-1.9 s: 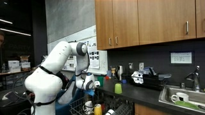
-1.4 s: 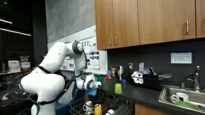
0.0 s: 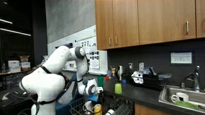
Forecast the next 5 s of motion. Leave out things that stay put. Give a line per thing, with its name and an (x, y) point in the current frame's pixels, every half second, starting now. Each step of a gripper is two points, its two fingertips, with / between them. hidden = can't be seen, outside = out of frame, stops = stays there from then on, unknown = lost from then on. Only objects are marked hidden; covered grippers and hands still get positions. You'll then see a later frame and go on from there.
gripper: (103, 105)/(97, 104) (103, 107)/(98, 105) (103, 108)/(98, 106) (103, 109)/(101, 108) (103, 109)/(103, 109) (103, 109)/(102, 108) (103, 108)/(102, 108) (102, 108)/(102, 108) (101, 108)/(101, 108) (99, 107)/(99, 107) (96, 106)/(96, 106)

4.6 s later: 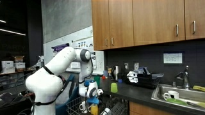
red bowl: hidden hidden hidden (81, 102) (78, 98) (77, 95) (76, 91) (75, 88) (72, 86) (70, 83) (71, 82)
blue bowl: (89, 83) hidden hidden hidden hidden hidden (84, 83) stops
gripper: (99, 107)/(98, 107) (95, 106)/(95, 106) (92, 103)/(92, 103) (86, 101)/(86, 101) (84, 98)/(83, 98) (83, 95)/(82, 95) (82, 91)/(81, 91) (80, 88)/(80, 88) (77, 85)/(76, 85) (75, 83)/(74, 83) (76, 81)/(76, 81)

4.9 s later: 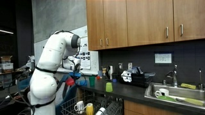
red bowl: (70, 82) (75, 82) (76, 81) (77, 79) (79, 78) (80, 78) (82, 78) (84, 78) (84, 79) (84, 80) (83, 82)
gripper: (75, 81)/(75, 81) (80, 81)/(80, 81) (81, 80)/(80, 80) (81, 78)/(81, 78) (83, 78)/(83, 78) (84, 77)/(84, 77) (87, 77)/(86, 77) (88, 77)/(88, 77) (88, 78)/(88, 78) (88, 78)/(88, 78) (87, 80)/(86, 80)

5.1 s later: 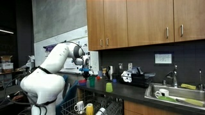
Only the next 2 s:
gripper: (86, 80)/(86, 80) (87, 79)/(83, 79) (87, 77)/(82, 76) (87, 75)/(81, 74) (89, 75)/(83, 75)

